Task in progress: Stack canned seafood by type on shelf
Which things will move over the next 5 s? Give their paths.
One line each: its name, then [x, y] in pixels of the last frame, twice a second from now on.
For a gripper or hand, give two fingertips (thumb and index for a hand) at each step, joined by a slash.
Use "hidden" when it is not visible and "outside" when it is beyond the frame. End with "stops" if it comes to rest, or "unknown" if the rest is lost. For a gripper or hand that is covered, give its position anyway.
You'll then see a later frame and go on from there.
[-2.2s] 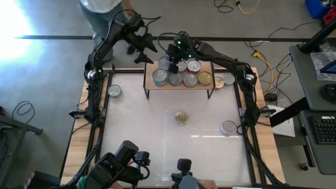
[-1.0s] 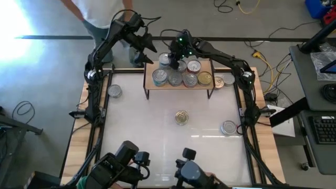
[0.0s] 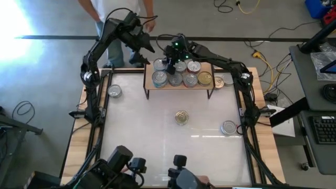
gold can: [182, 118] [182, 118] [182, 118] [182, 118] [182, 118] [181, 118] [176, 125] [171, 135] [169, 136] [167, 138] [165, 140]
hand on the right: [146, 29]/[149, 32] [146, 29]/[149, 32] [145, 29]/[148, 32] [145, 28]/[148, 32] [147, 29]/[151, 32] [148, 28]/[151, 31] [145, 27]/[148, 31] [144, 28]/[147, 32] [132, 31]/[135, 34] [122, 27]/[126, 30] [132, 19]/[135, 23]
robot's left gripper: [154, 53]/[150, 64] [154, 57]/[148, 69] [156, 74]/[150, 88] [151, 108]/[150, 124] [150, 141]/[150, 157] [154, 142]/[157, 157] [152, 132]/[158, 144] [158, 136]/[164, 147] [155, 138]/[160, 151] [152, 134]/[158, 145] [150, 143]/[154, 155]
robot's right gripper: [162, 61]/[162, 61] [164, 52]/[164, 52] [168, 78]/[168, 78] [171, 120]/[171, 120] [178, 129]/[178, 129] [182, 116]/[182, 116] [177, 128]/[177, 128] [180, 128]/[180, 128] [178, 137]/[178, 136] [174, 138]/[174, 138] [177, 144]/[177, 142]

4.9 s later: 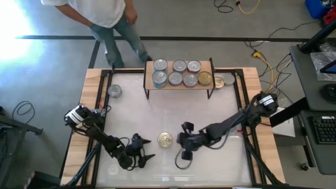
gold can: [165, 140] [165, 140] [165, 140] [166, 141] [166, 142] [169, 142] [171, 129] [176, 89] [179, 62] stops
hand on the right: [127, 20]/[130, 24] [150, 13]/[153, 17] [164, 11]/[167, 15] [164, 19]/[167, 23] [166, 26]/[169, 30] [176, 32]/[179, 35] [190, 41]/[193, 45] [196, 43]/[198, 47] stops
robot's left gripper: [151, 142]/[155, 155] [151, 141]/[155, 153] [152, 137]/[157, 148] [148, 126]/[154, 137] [157, 123]/[165, 132] [158, 121]/[167, 130] [148, 113]/[156, 124] [146, 114]/[153, 126] [154, 122]/[159, 135] [154, 123]/[159, 137] [147, 89]/[150, 104]
robot's right gripper: [177, 142]/[177, 142] [178, 150]/[179, 139] [175, 145]/[175, 132] [168, 148]/[168, 134] [167, 148]/[166, 134] [166, 147]/[167, 133] [169, 141]/[170, 128] [174, 88]/[180, 76] [177, 68]/[184, 58] stops

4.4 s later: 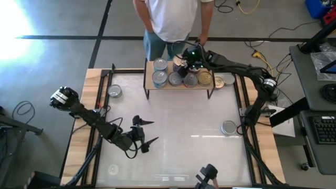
hand on the right: [197, 42]/[199, 46] [197, 42]/[199, 47] [197, 43]/[198, 47] [190, 41]/[192, 45] [182, 38]/[185, 41] [177, 38]/[179, 41] [173, 38]/[174, 41] [177, 38]/[180, 41] [207, 42]/[208, 46] [211, 47]/[212, 51] [217, 49]/[219, 53]
robot's left gripper: [154, 123]/[159, 137] [149, 102]/[151, 117] [150, 52]/[153, 65] [162, 41]/[165, 50] [172, 49]/[174, 56] [177, 57]/[177, 57] [179, 62]/[179, 62] [177, 63]/[177, 63] stops

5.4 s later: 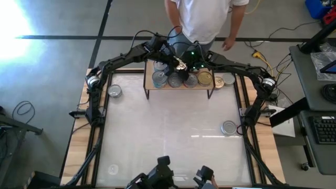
hand on the right: [222, 47]/[224, 51] [220, 47]/[222, 51] [219, 47]/[221, 51] [220, 47]/[222, 51] [215, 40]/[215, 45] outside outside [223, 38]/[224, 42] [221, 41]/[223, 45] [221, 44]/[223, 49] [221, 47]/[223, 51]

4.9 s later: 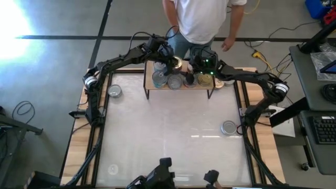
hand on the right: [222, 47]/[224, 51] [219, 46]/[220, 51] [218, 47]/[220, 51] [218, 47]/[220, 51] [211, 48]/[213, 53] [196, 48]/[198, 52] [190, 41]/[193, 45] [189, 37]/[191, 41] [185, 31]/[187, 35] [184, 21]/[186, 24] [183, 12]/[184, 15]
robot's left gripper: [177, 64]/[177, 64] [178, 56]/[178, 56] [172, 64]/[172, 64] [161, 92]/[161, 92] [158, 110]/[158, 110] [157, 115]/[157, 115] [158, 114]/[158, 114] [158, 114]/[158, 114] [159, 112]/[159, 112] [159, 112]/[159, 112] [159, 115]/[159, 115]
robot's right gripper: [178, 71]/[183, 60] [195, 75]/[200, 63] [217, 83]/[223, 74] [223, 91]/[223, 89] [217, 85]/[217, 85] [221, 84]/[221, 84] [221, 82]/[221, 82] [224, 79]/[224, 79] [221, 83]/[221, 84] [227, 97]/[227, 97] [225, 100]/[226, 100]

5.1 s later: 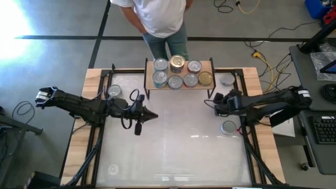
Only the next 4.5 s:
gold can: hidden hidden [193, 121] [181, 132] [181, 133] [181, 133] [178, 132] [177, 131] [177, 133] [178, 103]
robot's left gripper: [158, 116]/[158, 116] [155, 131]/[155, 131] [152, 138]/[152, 138] [163, 140]/[163, 142] [166, 139]/[168, 145] [167, 138]/[170, 144] [170, 130]/[174, 135] [171, 127]/[174, 132] [166, 127]/[169, 132] [156, 118]/[157, 125]
robot's right gripper: [226, 99]/[227, 99] [216, 103]/[216, 103] [188, 124]/[189, 124] [186, 134]/[187, 128] [193, 125]/[196, 114] [192, 139]/[192, 126] [183, 139]/[180, 127] [178, 141]/[176, 129] [177, 139]/[175, 128] [179, 117]/[180, 104]

